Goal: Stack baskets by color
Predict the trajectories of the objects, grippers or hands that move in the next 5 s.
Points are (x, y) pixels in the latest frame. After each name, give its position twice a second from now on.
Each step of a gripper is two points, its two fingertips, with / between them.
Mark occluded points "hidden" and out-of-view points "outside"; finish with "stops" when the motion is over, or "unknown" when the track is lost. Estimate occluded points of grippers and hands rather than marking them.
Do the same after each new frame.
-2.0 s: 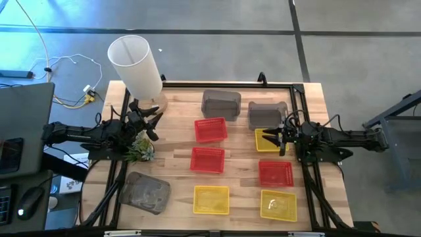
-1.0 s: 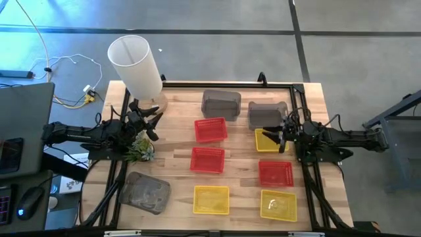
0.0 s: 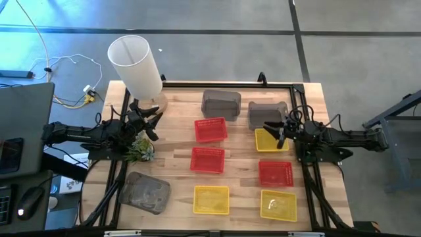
gray plastic basket: (267, 116) (267, 116) (267, 116) (267, 116) (267, 116) (268, 116) (270, 117) (272, 118) (273, 114) (268, 101) (254, 88)
robot's left gripper: (160, 108)/(163, 113) (160, 108)/(163, 113) (160, 108)/(163, 113) (160, 109)/(164, 114) (162, 113)/(165, 117) (166, 120)/(168, 125) stops
robot's right gripper: (263, 126)/(264, 123) (265, 120)/(268, 115) (269, 108)/(274, 104) (261, 109)/(266, 104) (260, 119)/(264, 113) (259, 126)/(263, 119) (259, 128)/(263, 122) (261, 126)/(263, 123) (263, 124)/(263, 124) (256, 109)/(256, 109) (242, 92)/(242, 92)

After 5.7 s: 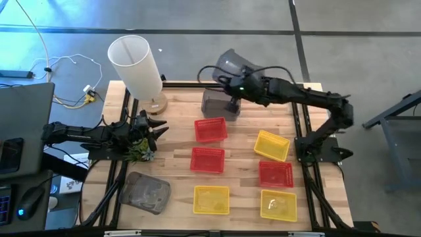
gray plastic basket: (234, 70) (221, 91) (222, 94) (224, 97) (224, 100) stops
robot's right gripper: (226, 86)/(226, 86) (216, 105)/(216, 105) (216, 107)/(216, 107) (216, 110)/(216, 110) (218, 111)/(218, 110) (219, 111)/(219, 106) (219, 122)/(220, 116) (217, 143)/(217, 137) (217, 145)/(217, 139) (216, 143)/(216, 138) (214, 140)/(215, 135)

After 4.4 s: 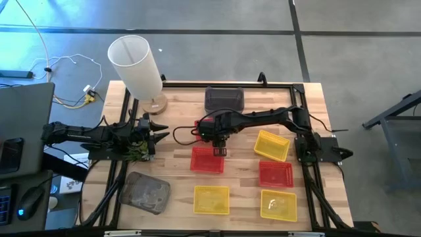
red plastic basket: (207, 160) (207, 160) (207, 160) (207, 160) (207, 160) (207, 160) (207, 160) (207, 160) (207, 160) (205, 158) (208, 148)
robot's left gripper: (168, 128)/(169, 133) (168, 128)/(169, 133) (166, 123)/(167, 128) (178, 123)/(179, 129) (190, 135)/(190, 141) (194, 155)/(193, 162) (194, 164)/(194, 170) (196, 167)/(196, 173) (198, 167)/(198, 173) (198, 169)/(198, 170) (202, 169)/(202, 169)
robot's right gripper: (216, 143)/(216, 137) (215, 142)/(216, 137) (216, 128)/(216, 123) (227, 116)/(227, 111) (238, 100)/(240, 95) (242, 97)/(246, 92) (241, 101)/(245, 96) stops

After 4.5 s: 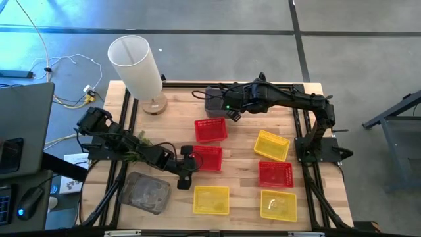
red plastic basket: (205, 158) (208, 148) (211, 137) (212, 131) stops
robot's left gripper: (198, 169)/(198, 170) (202, 169)/(202, 169) (208, 154)/(208, 154) (206, 140)/(206, 140) (206, 136)/(206, 136) (207, 135)/(207, 135) (207, 134)/(207, 135) (207, 132)/(207, 137) (202, 131)/(203, 137) (199, 129)/(200, 135) (197, 132)/(197, 139)
robot's right gripper: (240, 100)/(244, 96) (239, 103)/(243, 98) (239, 108)/(243, 103) (239, 106)/(243, 101) (238, 106)/(242, 101) (236, 106)/(240, 101) (236, 105)/(240, 101) (236, 103)/(240, 99) (237, 118)/(241, 114) (246, 148)/(249, 143) (261, 176)/(265, 171)

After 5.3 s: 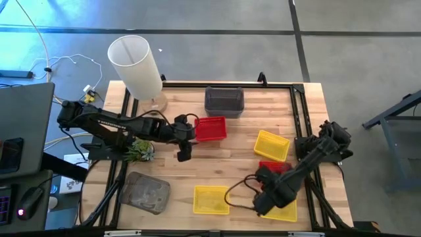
yellow plastic basket: (278, 205) (278, 205) (278, 205) (278, 205) (278, 205) (281, 209) (282, 213) (276, 201) (257, 174) (245, 153) (274, 136)
robot's left gripper: (197, 136)/(197, 143) (198, 136)/(199, 142) (202, 135)/(203, 141) (206, 133)/(207, 139) (208, 132)/(209, 138) (208, 132)/(209, 138) (208, 132)/(209, 139) (207, 132)/(208, 139) (206, 133)/(207, 139) (202, 135)/(202, 142) (202, 137)/(202, 143)
robot's right gripper: (271, 185)/(275, 181) (266, 212)/(270, 207) (271, 216)/(274, 210) (273, 222)/(276, 217) (274, 222)/(277, 217) (277, 221)/(277, 221) (276, 225)/(276, 225) (268, 212)/(268, 212) (250, 185)/(250, 185) (242, 164)/(242, 164) (270, 146)/(270, 146)

